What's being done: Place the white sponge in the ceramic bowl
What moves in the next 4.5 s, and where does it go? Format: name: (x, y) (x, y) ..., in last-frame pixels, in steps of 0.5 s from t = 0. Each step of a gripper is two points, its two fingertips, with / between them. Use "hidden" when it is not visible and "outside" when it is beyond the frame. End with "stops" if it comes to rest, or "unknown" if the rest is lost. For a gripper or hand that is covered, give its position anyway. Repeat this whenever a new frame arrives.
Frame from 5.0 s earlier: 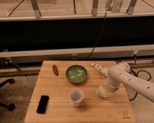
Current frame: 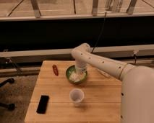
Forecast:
white sponge: (75, 77) (75, 77) (75, 77) (75, 77) (75, 76) (75, 76) (75, 76) (76, 76) (77, 75) (79, 74)
robot's right gripper: (80, 77)/(79, 76) (80, 77)/(79, 76) (79, 77)/(79, 77) (79, 78)/(79, 77) (80, 78)/(79, 77) (80, 78)/(79, 77) (80, 77)/(80, 76) (81, 74)/(78, 69) (81, 75)/(76, 64) (83, 76)/(79, 65)

